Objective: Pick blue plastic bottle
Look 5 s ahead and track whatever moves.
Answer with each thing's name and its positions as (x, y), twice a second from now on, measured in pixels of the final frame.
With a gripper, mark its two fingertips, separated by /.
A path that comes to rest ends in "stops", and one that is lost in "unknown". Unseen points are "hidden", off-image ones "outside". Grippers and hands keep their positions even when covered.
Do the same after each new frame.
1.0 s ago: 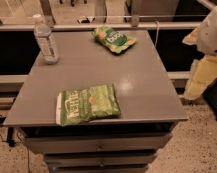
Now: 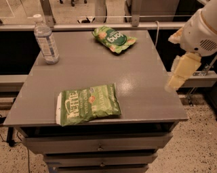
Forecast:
clear plastic water bottle with blue label: (46, 41) (46, 41) (46, 41) (46, 41) (46, 41) (46, 41) (46, 41) (46, 41) (46, 41) (45, 42) (41, 43)
robot gripper: (169, 90)/(169, 82) (150, 83)/(151, 77) (132, 77)/(134, 71) (115, 72)/(118, 66) (103, 68)/(106, 62) (82, 57)/(86, 51) (63, 49)/(68, 42) (48, 48)/(55, 40) (37, 51)/(44, 41) (34, 54)/(40, 43) (33, 51)/(37, 43)

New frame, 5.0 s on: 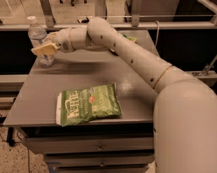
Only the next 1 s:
clear plastic water bottle with blue label: (41, 43) (48, 40) (55, 36)
robot gripper: (33, 51)/(37, 43) (41, 47)/(44, 39) (50, 43)/(52, 35)

